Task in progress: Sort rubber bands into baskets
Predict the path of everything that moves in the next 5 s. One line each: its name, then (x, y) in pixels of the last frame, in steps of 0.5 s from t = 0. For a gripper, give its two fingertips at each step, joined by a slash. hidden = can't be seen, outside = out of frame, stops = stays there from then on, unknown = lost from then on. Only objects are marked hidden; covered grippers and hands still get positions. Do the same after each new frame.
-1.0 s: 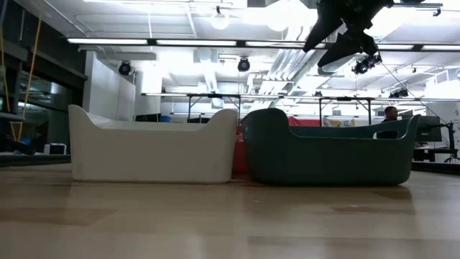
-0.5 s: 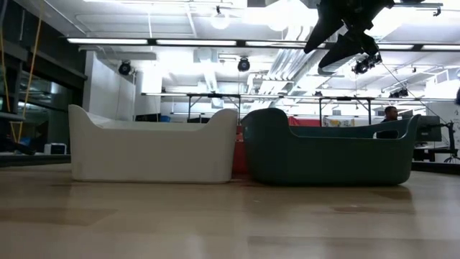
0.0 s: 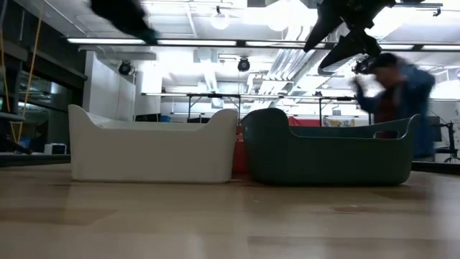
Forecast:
robot's left gripper: (154, 41)/(154, 41) (283, 72)/(283, 72) (309, 78)/(313, 75) (251, 62)/(254, 52) (177, 49)/(179, 40) (147, 52)/(147, 52) (133, 62)/(133, 62) (133, 66)/(133, 66) (132, 67)/(132, 67) (127, 90)/(127, 90) (121, 80)/(121, 80)
robot's right gripper: (305, 53)/(320, 68) (304, 53)/(320, 68) (304, 53)/(320, 68) (306, 55)/(322, 69) (307, 57)/(323, 69) (300, 47)/(302, 50) (306, 37)/(306, 37) (332, 49)/(332, 49) (344, 67)/(344, 67) (349, 87)/(349, 87) (359, 112)/(359, 112)

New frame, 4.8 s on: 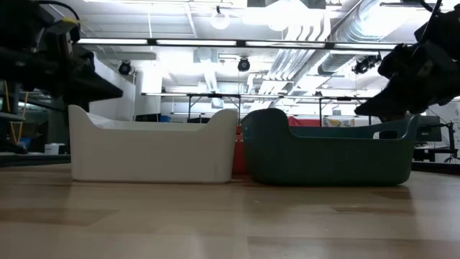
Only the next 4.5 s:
robot's left gripper: (121, 94)/(121, 94) (118, 59)/(118, 59) (116, 58)/(116, 58) (116, 58)/(116, 57) (110, 54)/(110, 54) stops
robot's right gripper: (356, 111)/(356, 111) (362, 61)/(362, 61) (362, 58)/(361, 58) (362, 69)/(362, 69) stops

